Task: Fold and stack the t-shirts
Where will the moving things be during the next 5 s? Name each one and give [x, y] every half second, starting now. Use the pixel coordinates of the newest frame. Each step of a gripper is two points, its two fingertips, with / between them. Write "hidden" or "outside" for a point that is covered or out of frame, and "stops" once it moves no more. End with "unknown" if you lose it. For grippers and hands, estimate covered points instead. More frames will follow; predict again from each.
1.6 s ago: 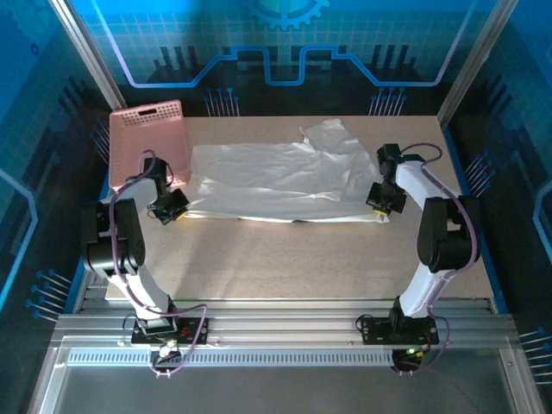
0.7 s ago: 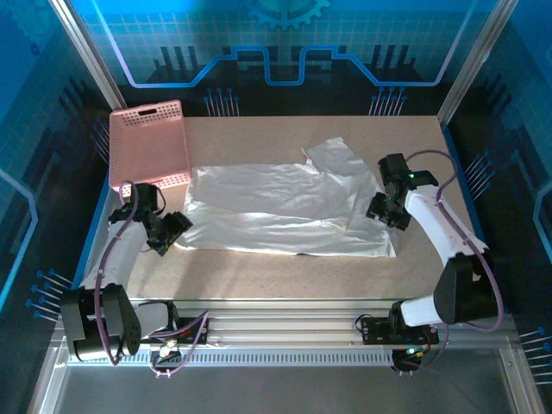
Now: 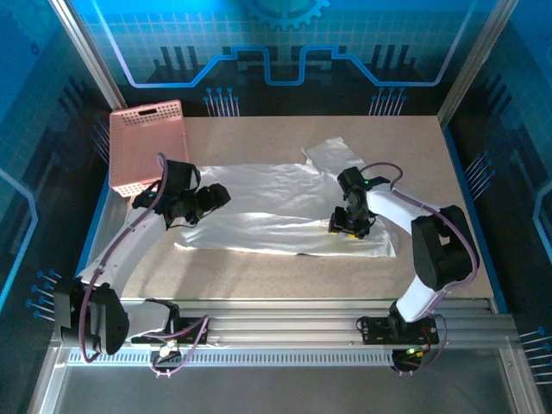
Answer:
white t-shirt: [291, 206] [291, 206] [291, 206] [291, 208] [292, 213] [293, 220] [293, 226] stops
robot's left gripper: [208, 210]/[226, 199] [205, 214]/[223, 203] [202, 228]/[221, 217] [202, 231]/[221, 219] [204, 241]/[211, 235] [204, 258]/[211, 251] [195, 217]/[213, 199] [189, 170]/[207, 162] [188, 178]/[204, 170] [190, 186]/[204, 179] [188, 189]/[203, 183]
robot's right gripper: [334, 232]/[349, 236] [333, 214]/[340, 217] [308, 176]/[322, 181] [355, 206]/[373, 217] [365, 238]/[374, 243] [380, 257]/[389, 263] [378, 205]/[396, 217] [354, 133]/[369, 136] [332, 146]/[345, 147] [331, 152]/[343, 152] [337, 157]/[337, 157]

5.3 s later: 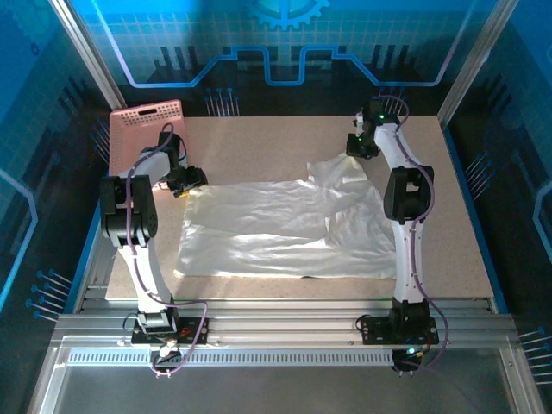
pink plastic basket: [149, 148] [150, 147] [152, 145] [152, 142] [150, 142] [149, 147] [148, 147] [136, 151] stops
robot's left gripper: [188, 192]/[203, 186] [192, 189]/[207, 183] [196, 187]/[211, 182] [197, 187]/[204, 184] [201, 187]/[202, 187] [167, 186]/[172, 185] [209, 149]/[220, 145] [182, 175]/[194, 169] [191, 178]/[202, 173] [195, 181]/[203, 178] [201, 178]/[201, 178]
robot's right gripper: [351, 155]/[351, 155] [362, 152]/[363, 152] [363, 152]/[363, 152] [363, 152]/[363, 152] [362, 147]/[363, 147] stops

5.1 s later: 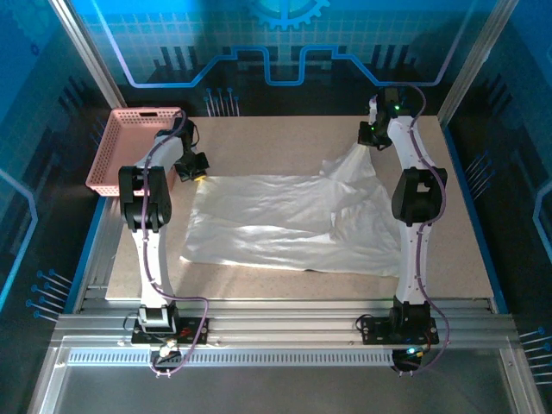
white t-shirt: [299, 218] [299, 218] [298, 221] [295, 225] [295, 229] [296, 233] [296, 237] stops
robot's left gripper: [201, 177]/[201, 177] [200, 176]/[200, 176] [197, 179]/[197, 179] [192, 180]/[192, 180] [189, 184]/[189, 184] [187, 192]/[188, 192] [185, 206]/[185, 206] [180, 220]/[188, 217] [195, 196]/[217, 188] [241, 205]/[257, 200] [232, 221]/[249, 216]
robot's right gripper: [363, 142]/[363, 142] [365, 141]/[366, 142] [372, 154]/[373, 154] [379, 172]/[380, 172] [387, 185]/[388, 185] [392, 202]/[392, 202] [393, 228]/[393, 228] [391, 242]/[392, 242] [375, 227]/[393, 238] [341, 214]/[353, 216] [338, 215]/[346, 215]

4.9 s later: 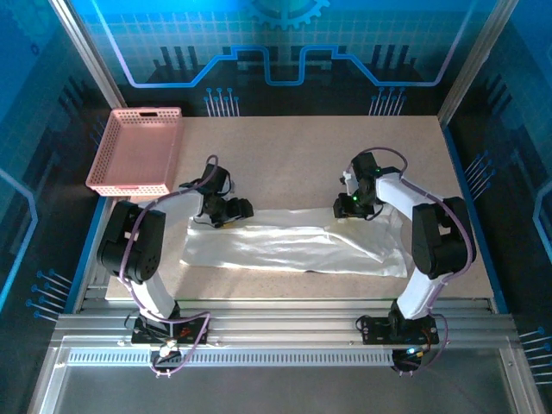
robot's left gripper: [233, 221]/[249, 215] [231, 221]/[248, 215] [228, 220]/[245, 214] [226, 221]/[243, 215] [231, 211]/[249, 206] [309, 226]/[325, 228] [331, 252]/[345, 257] [321, 260]/[336, 264] [320, 264]/[335, 266] [329, 266]/[338, 266] [326, 266]/[326, 266]
robot's right gripper: [337, 215]/[347, 215] [341, 220]/[341, 220] [339, 233]/[339, 233] [336, 262]/[343, 262] [358, 236]/[372, 243] [375, 241]/[389, 250] [373, 244]/[387, 253] [371, 243]/[385, 252] [370, 232]/[383, 240] [368, 225]/[380, 233] [366, 225]/[379, 232]

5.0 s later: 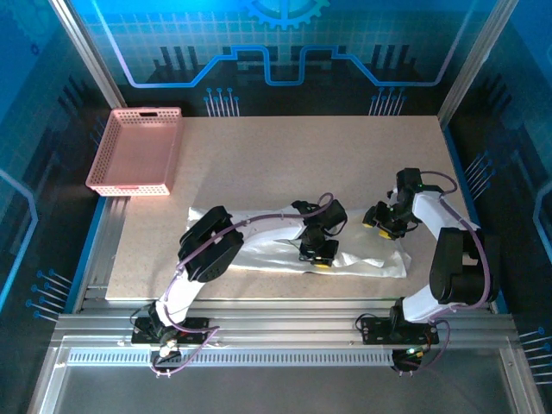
white t-shirt: [295, 241] [295, 241] [295, 241] [295, 241] [294, 243] [294, 243] [294, 242] [295, 233] [287, 203] [285, 198] [285, 198]
robot's left gripper: [325, 266]/[326, 266] [318, 269]/[318, 269] [312, 257]/[328, 259] [245, 216]/[260, 211] [224, 246]/[240, 241] [217, 225]/[232, 217] [203, 240]/[216, 232] [197, 245]/[212, 235] [197, 242]/[212, 230] [191, 171]/[209, 157] [219, 173]/[226, 171]
robot's right gripper: [366, 225]/[379, 232] [365, 228]/[378, 236] [365, 227]/[378, 235] [348, 233]/[362, 240] [347, 242]/[361, 248] [347, 241]/[361, 247] [347, 239]/[361, 245] [348, 227]/[363, 233] [329, 167]/[343, 173] [337, 108]/[359, 115] [350, 188]/[359, 193]

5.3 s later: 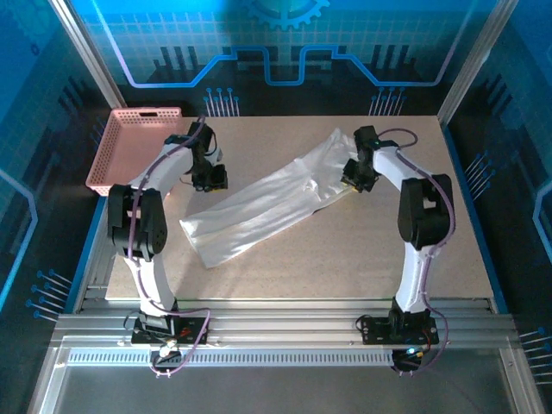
white t-shirt: [285, 198] [287, 203] [288, 203] [288, 201] [288, 201] [289, 202] [295, 202] [304, 201] stops
robot's left gripper: [220, 190]/[224, 189] [232, 234]/[234, 233] [261, 246]/[265, 244] [311, 244]/[315, 240] [289, 207]/[296, 203] [261, 243]/[264, 242] [286, 254]/[288, 253] [307, 249]/[314, 247] [276, 241]/[293, 233] [262, 281]/[276, 272] [273, 283]/[284, 276]
robot's right gripper: [346, 184]/[352, 187] [338, 158]/[343, 161] [323, 139]/[328, 145] [311, 127]/[316, 134] [330, 109]/[338, 116] [322, 161]/[328, 163] [321, 165]/[328, 167] [316, 146]/[327, 153] [329, 153]/[347, 161] [331, 270]/[344, 279] [329, 280]/[341, 289]

